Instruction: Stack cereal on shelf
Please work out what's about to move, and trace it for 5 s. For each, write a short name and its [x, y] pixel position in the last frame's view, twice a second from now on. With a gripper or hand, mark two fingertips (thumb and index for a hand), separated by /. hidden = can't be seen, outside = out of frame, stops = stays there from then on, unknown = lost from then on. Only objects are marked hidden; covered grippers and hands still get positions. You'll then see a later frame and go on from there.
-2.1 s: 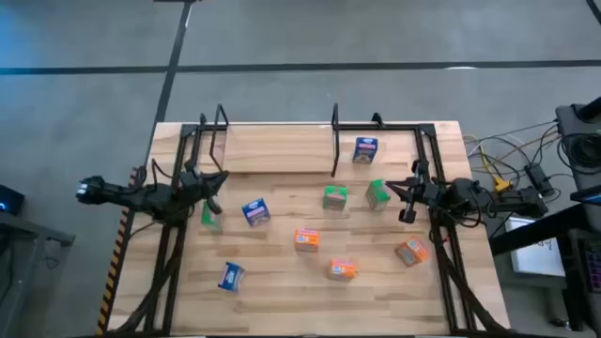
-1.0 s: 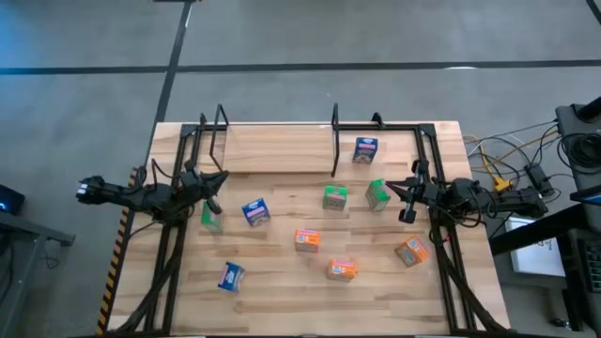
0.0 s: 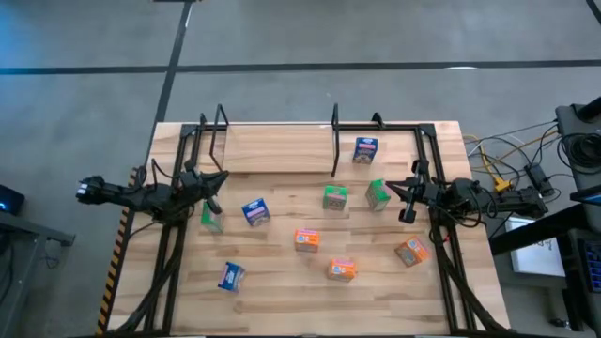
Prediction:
robot's left gripper: [228, 172]/[228, 172] [227, 170]/[227, 170] [224, 167]/[224, 167] [221, 165]/[221, 165] [212, 170]/[212, 170] [220, 167]/[220, 167] [256, 180]/[256, 180] [273, 185]/[273, 185] [275, 193]/[275, 193] [266, 205]/[266, 205] [258, 200]/[260, 210]
robot's right gripper: [380, 187]/[380, 187] [383, 184]/[383, 184] [390, 178]/[390, 178] [391, 177]/[391, 177] [398, 177]/[398, 176] [407, 175]/[407, 175] [405, 175]/[405, 175] [396, 175]/[396, 175] [370, 173]/[370, 173] [356, 178]/[356, 178] [343, 181]/[343, 181]

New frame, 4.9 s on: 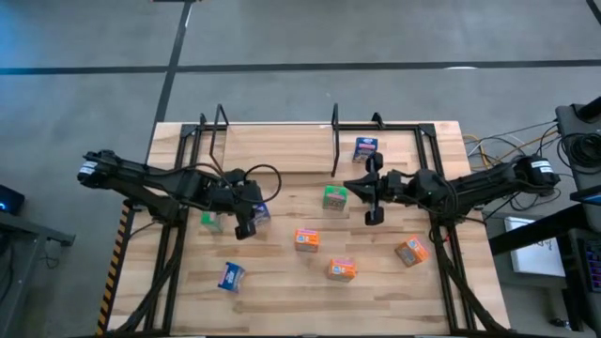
blue cereal box: [255, 212] [255, 212] [256, 211] [257, 212] [258, 212] [262, 204] [273, 182] [272, 158] [267, 145] [263, 145] [262, 145]
robot's left gripper: [259, 203]/[260, 210] [252, 198]/[257, 216] [251, 198]/[258, 215] [252, 202]/[258, 217] [253, 205]/[256, 214] [259, 202]/[261, 212] [269, 174]/[270, 185] [267, 150]/[267, 160] [262, 134]/[263, 144] [264, 135]/[265, 148] [259, 131]/[262, 146]

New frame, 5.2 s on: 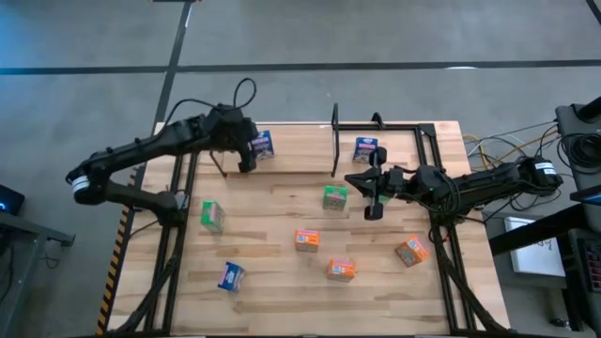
blue cereal box: [262, 145] [262, 145] [262, 145] [262, 145] [262, 145] [262, 145] [262, 145] [262, 145] [262, 145] [263, 139] [270, 127]
robot's left gripper: [260, 136]/[265, 151] [270, 163]/[272, 175] [270, 170]/[274, 181] [269, 166]/[273, 178] [267, 144]/[271, 162] [260, 127]/[264, 144] [258, 136]/[261, 152] [261, 131]/[264, 147] [261, 132]/[263, 147] [261, 134]/[262, 144] [266, 113]/[267, 124]
robot's right gripper: [345, 177]/[345, 177] [342, 176]/[342, 176] [343, 168]/[343, 168] [342, 165]/[342, 165] [340, 171]/[340, 171] [340, 174]/[340, 174] [343, 179]/[343, 179] stops

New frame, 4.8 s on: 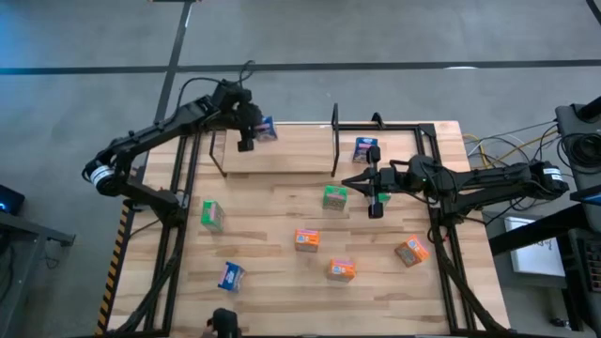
blue cereal box: [264, 130] [280, 123] [279, 124] [273, 125] [272, 126] hidden hidden [272, 125] stops
human hand: [214, 334]/[208, 328] outside [207, 319]/[207, 307] [205, 317]/[208, 305] [205, 317]/[208, 305] outside outside outside outside outside outside
robot's left gripper: [264, 118]/[264, 129] [279, 112]/[279, 122] [278, 113]/[277, 123] [274, 115]/[274, 124] [274, 115]/[273, 126] [273, 112]/[272, 127] [281, 128]/[280, 142] [290, 179]/[287, 195] [293, 221]/[287, 239] [272, 231]/[274, 248] [218, 211]/[231, 223]
robot's right gripper: [341, 183]/[341, 183] [341, 183]/[341, 183] [341, 183]/[341, 183] [341, 183]/[341, 183] [341, 183]/[341, 183] [341, 183]/[341, 183] [341, 184]/[341, 184] [345, 195]/[345, 195] [357, 200]/[357, 200] [364, 199]/[364, 199] [364, 196]/[364, 196]

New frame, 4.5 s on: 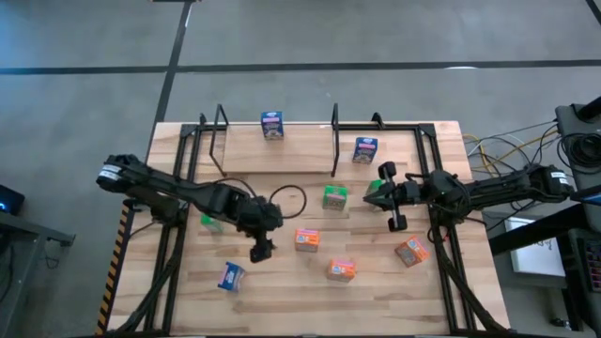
green cereal box: [213, 217] [213, 217] [213, 217] [213, 217] [213, 217] [213, 217] [222, 209] [254, 195] hidden hidden hidden
robot's left gripper: [272, 231]/[274, 248] [218, 211]/[231, 223] [202, 202]/[218, 208] [202, 207]/[217, 212] [203, 209]/[219, 213] [206, 212]/[218, 216] [216, 211]/[223, 215] [245, 190]/[248, 200] [246, 162]/[247, 172] [240, 149]/[240, 159] [237, 140]/[237, 149]

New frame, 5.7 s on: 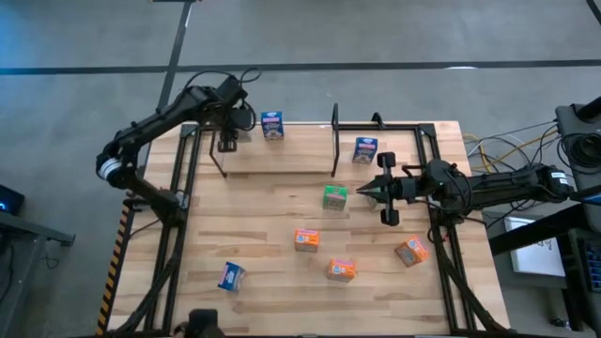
human hand: [187, 336]/[181, 330] [194, 330]/[187, 321] [199, 324]/[191, 314] [199, 324]/[189, 313] [194, 332]/[184, 323] outside outside outside outside outside outside
robot's left gripper: [237, 126]/[237, 134] [240, 124]/[240, 132] [241, 122]/[240, 132] [240, 117]/[239, 129] [237, 113]/[237, 125] [260, 135]/[262, 147] [276, 171]/[276, 185] [256, 159]/[259, 173] [250, 156]/[254, 170] stops
robot's right gripper: [357, 191]/[357, 191] [357, 192]/[357, 192] [357, 192]/[357, 192] [357, 192]/[357, 192] [357, 192]/[357, 191] [357, 192]/[357, 192] [352, 181]/[352, 181] [336, 184]/[336, 184] [338, 191]/[338, 191] [356, 182]/[356, 182] [365, 157]/[365, 157]

